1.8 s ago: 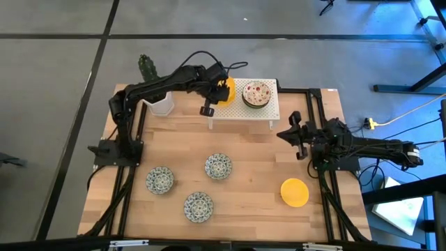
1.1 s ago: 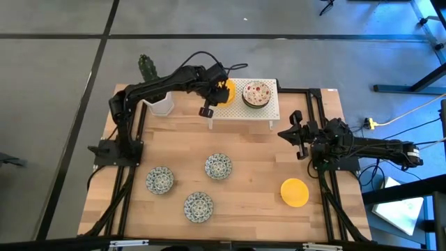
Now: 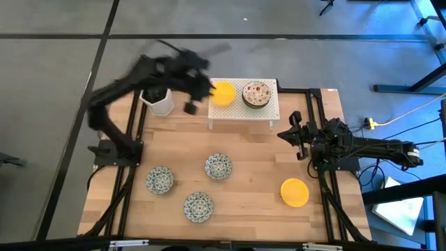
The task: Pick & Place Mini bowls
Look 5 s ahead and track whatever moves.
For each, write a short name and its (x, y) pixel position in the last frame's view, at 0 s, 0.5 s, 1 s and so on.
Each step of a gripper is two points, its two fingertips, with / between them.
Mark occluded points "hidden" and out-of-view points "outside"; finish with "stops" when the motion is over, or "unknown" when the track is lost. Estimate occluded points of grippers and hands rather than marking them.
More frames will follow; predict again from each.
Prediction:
robot's left gripper: (215, 89)/(214, 94) (194, 89)/(194, 89) (173, 104)/(174, 104) (177, 119)/(177, 119) (179, 122)/(179, 122) (180, 124)/(180, 124) (180, 125)/(180, 125) (180, 127)/(180, 127) stops
robot's right gripper: (276, 135)/(276, 135) (276, 135)/(276, 134) (275, 136)/(275, 135) (275, 136)/(275, 135) (274, 132)/(274, 131) (280, 148)/(280, 148) (288, 174)/(288, 172) (291, 185)/(291, 177) (291, 188)/(292, 180) (289, 189)/(290, 181) (285, 192)/(286, 184)

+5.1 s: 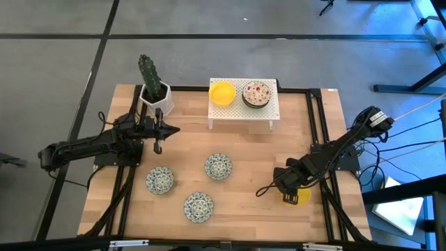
yellow mini bowl: (296, 192) (294, 190) (292, 188) (292, 188) (290, 189) (285, 192) (269, 187) (250, 163) (232, 123) (226, 91) (222, 87)
robot's right gripper: (284, 193)/(284, 185) (281, 194)/(282, 185) (290, 182)/(291, 173) (292, 184)/(293, 176) (291, 185)/(292, 176) (289, 182)/(289, 181) (268, 175)/(268, 175) (254, 152)/(254, 152) (231, 108)/(231, 108) (228, 78)/(228, 78) (227, 81)/(227, 81)

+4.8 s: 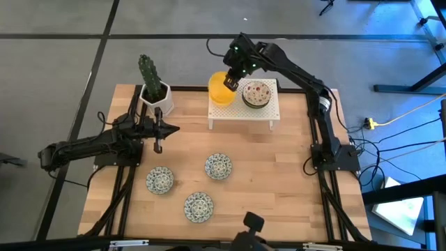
robot's left gripper: (180, 128)/(180, 128) (180, 128)/(180, 128) (180, 128)/(180, 128) (180, 129)/(180, 129) (181, 130)/(181, 130) (181, 129)/(181, 129) (182, 122)/(182, 122) (193, 110)/(193, 110) (209, 90)/(209, 92) (222, 89)/(220, 95) (215, 95)/(211, 100)
robot's right gripper: (227, 75)/(227, 75) (227, 85)/(227, 84) (229, 84)/(231, 78) (227, 75)/(230, 67) (241, 115)/(240, 115) (253, 121)/(253, 120) (247, 137)/(247, 136) (259, 137)/(259, 137) (261, 137)/(261, 137) (261, 142)/(261, 142) (262, 144)/(262, 144)

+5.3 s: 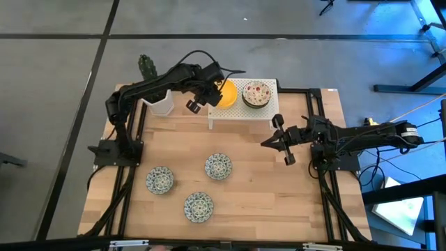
robot's left gripper: (213, 94)/(209, 99) (214, 93)/(212, 97) (212, 93)/(212, 93) (214, 95)/(214, 95) (220, 102)/(219, 103) (187, 112)/(187, 112) (166, 119)/(166, 119) (162, 125)/(162, 125) (169, 131)/(169, 131) stops
robot's right gripper: (262, 144)/(262, 144) (262, 144)/(262, 143) (262, 144)/(262, 144) (262, 144)/(262, 143) (262, 144)/(262, 144) (262, 146)/(261, 145) (264, 143)/(264, 142) (265, 138)/(265, 137) (272, 132)/(272, 131) (265, 130)/(265, 129) (246, 118)/(246, 118)

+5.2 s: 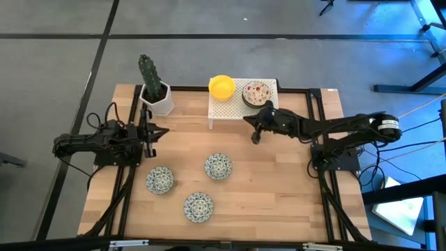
stack of red floral bowls: (256, 94) (256, 94) (256, 93) (256, 93) (257, 91) (257, 87) (257, 84) stops
robot's right gripper: (244, 116)/(244, 116) (247, 113)/(247, 113) (248, 113)/(248, 112) (251, 108)/(252, 108) (253, 105)/(253, 105) (256, 101)/(256, 101) (258, 98)/(258, 98) (259, 96)/(259, 96) (253, 103)/(253, 103) (246, 120)/(246, 120) (265, 143)/(265, 143)

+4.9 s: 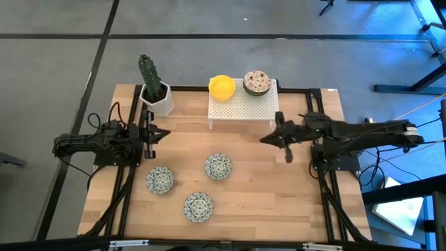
robot's left gripper: (170, 132)/(170, 132) (170, 132)/(170, 132) (170, 132)/(170, 132) (171, 132)/(171, 132) (171, 132)/(171, 132) (176, 140)/(176, 140) (178, 151)/(178, 151) (178, 148)/(178, 148) (172, 153)/(172, 158) (159, 164)/(159, 171) (164, 183)/(163, 190)
robot's right gripper: (260, 139)/(260, 139) (276, 145)/(276, 145) (280, 141)/(280, 141) (279, 142)/(279, 141) (278, 138)/(278, 137) (277, 138)/(277, 138) (277, 139)/(277, 138) (277, 134)/(277, 134) (278, 131)/(278, 131) (275, 135)/(275, 134) (274, 138)/(274, 137)

